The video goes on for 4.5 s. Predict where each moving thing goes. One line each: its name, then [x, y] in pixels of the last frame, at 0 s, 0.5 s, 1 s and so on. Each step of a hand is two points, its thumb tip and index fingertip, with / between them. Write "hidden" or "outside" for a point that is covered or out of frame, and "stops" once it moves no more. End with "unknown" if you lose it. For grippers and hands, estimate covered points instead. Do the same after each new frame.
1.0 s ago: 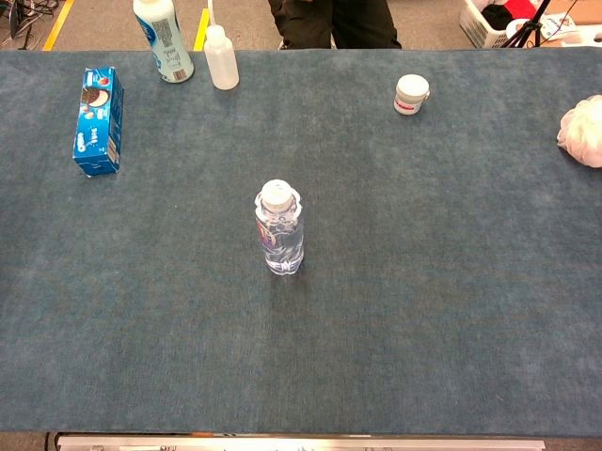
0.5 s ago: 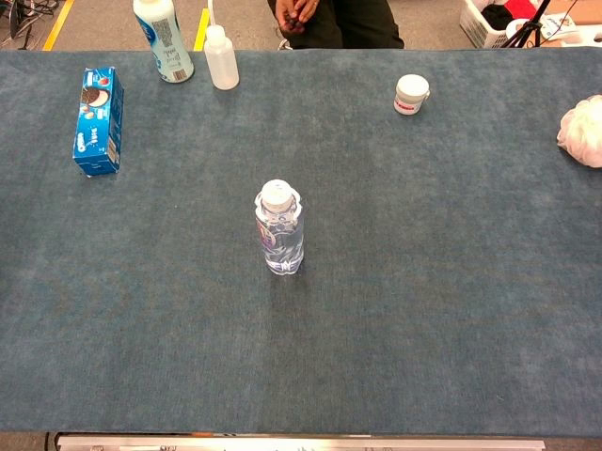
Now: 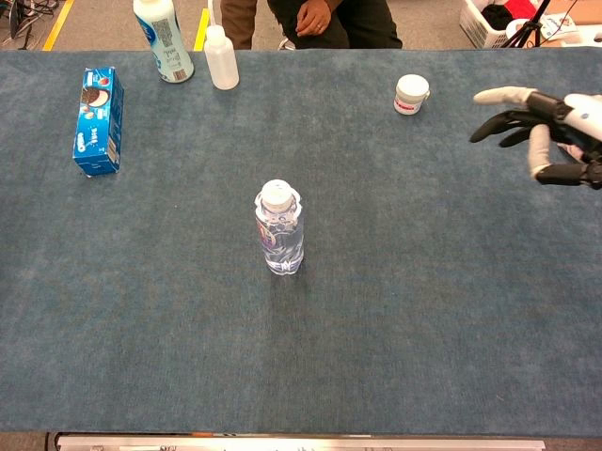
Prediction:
five-fingered robot hand: [541, 127]/[474, 99] [410, 151]/[349, 135] [331, 173]/[273, 163] [310, 189]/[253, 181] [313, 190]/[255, 182] [322, 185]/[265, 175] [329, 185]/[270, 175] [344, 179]/[285, 167] [432, 195]/[406, 94] outside

